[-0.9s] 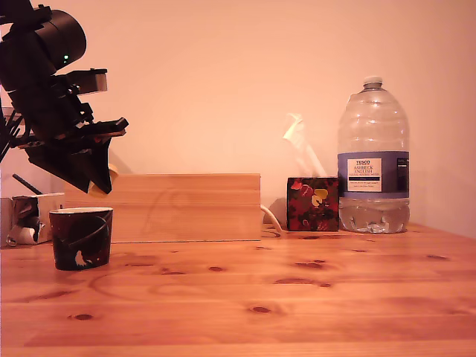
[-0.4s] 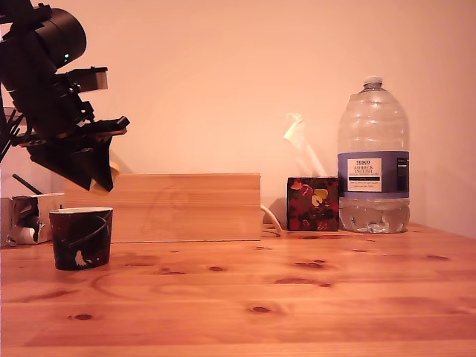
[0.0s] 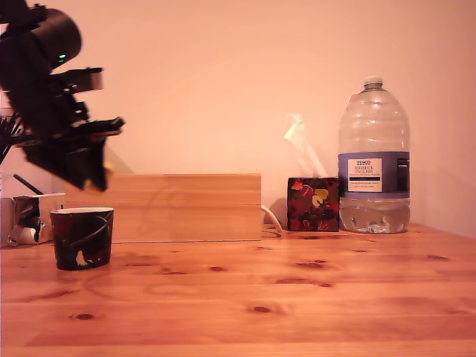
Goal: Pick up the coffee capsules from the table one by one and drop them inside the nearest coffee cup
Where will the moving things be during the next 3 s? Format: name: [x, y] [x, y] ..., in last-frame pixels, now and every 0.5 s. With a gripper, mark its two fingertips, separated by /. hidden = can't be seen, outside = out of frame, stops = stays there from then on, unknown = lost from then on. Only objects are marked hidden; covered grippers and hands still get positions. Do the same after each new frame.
yellow coffee capsule: [97, 178] [73, 161] [77, 160] [77, 181] hidden hidden hidden
black robot gripper: [83, 190]/[104, 191] [57, 173]/[80, 174] [62, 173]/[84, 174] [61, 193]/[82, 194] [68, 192]/[88, 193] [78, 186]/[97, 186] [86, 181]/[103, 181]

